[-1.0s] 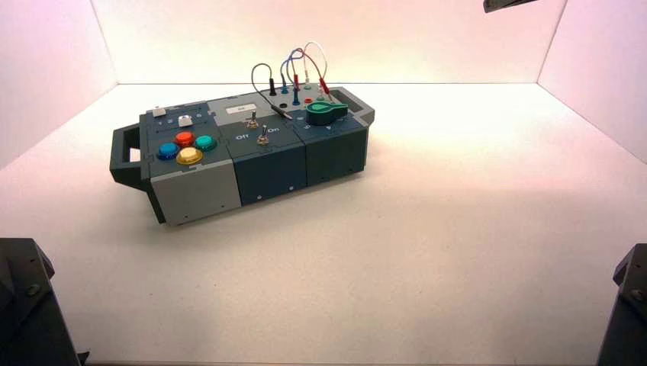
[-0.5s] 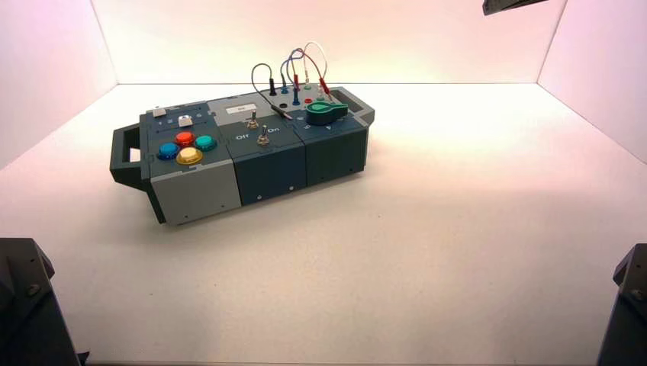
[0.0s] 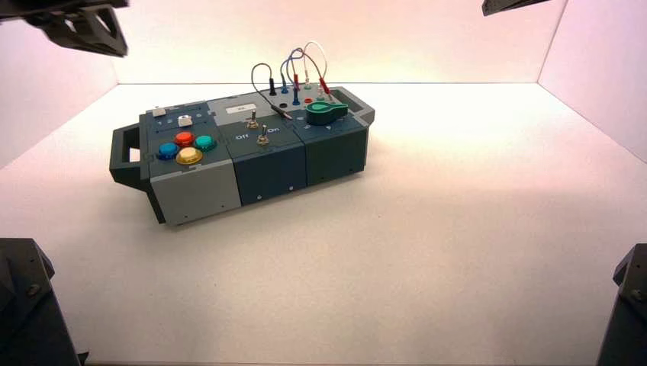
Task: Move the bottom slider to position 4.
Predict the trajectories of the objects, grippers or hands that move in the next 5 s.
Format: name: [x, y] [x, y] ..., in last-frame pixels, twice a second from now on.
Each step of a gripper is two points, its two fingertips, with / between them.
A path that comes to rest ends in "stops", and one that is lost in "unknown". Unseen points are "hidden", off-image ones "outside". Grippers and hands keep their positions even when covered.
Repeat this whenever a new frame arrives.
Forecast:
robot's left gripper: [110, 48]/[110, 48] [167, 88]/[168, 88] [174, 97]/[175, 97] [170, 98]/[171, 98] [168, 110]/[168, 110] [169, 115]/[170, 115] [170, 113]/[170, 113] [170, 112]/[171, 112] [173, 111]/[173, 111] [177, 112]/[178, 112] [179, 112]/[179, 112]

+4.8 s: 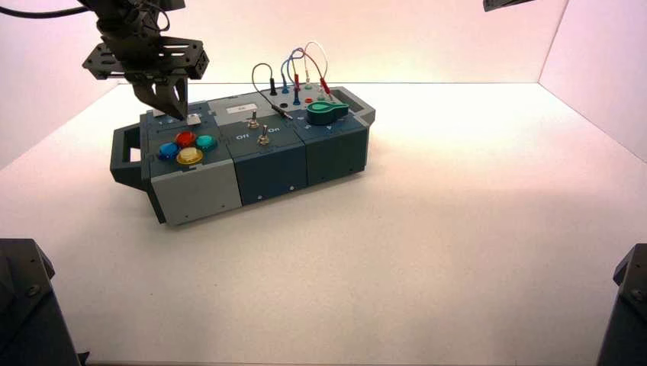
robot's left gripper: [179, 112]/[179, 112] [178, 105]/[179, 105] [182, 88]/[182, 88] [213, 100]/[213, 100] [206, 102]/[207, 102] [203, 110]/[203, 110] [202, 111]/[202, 111] stops

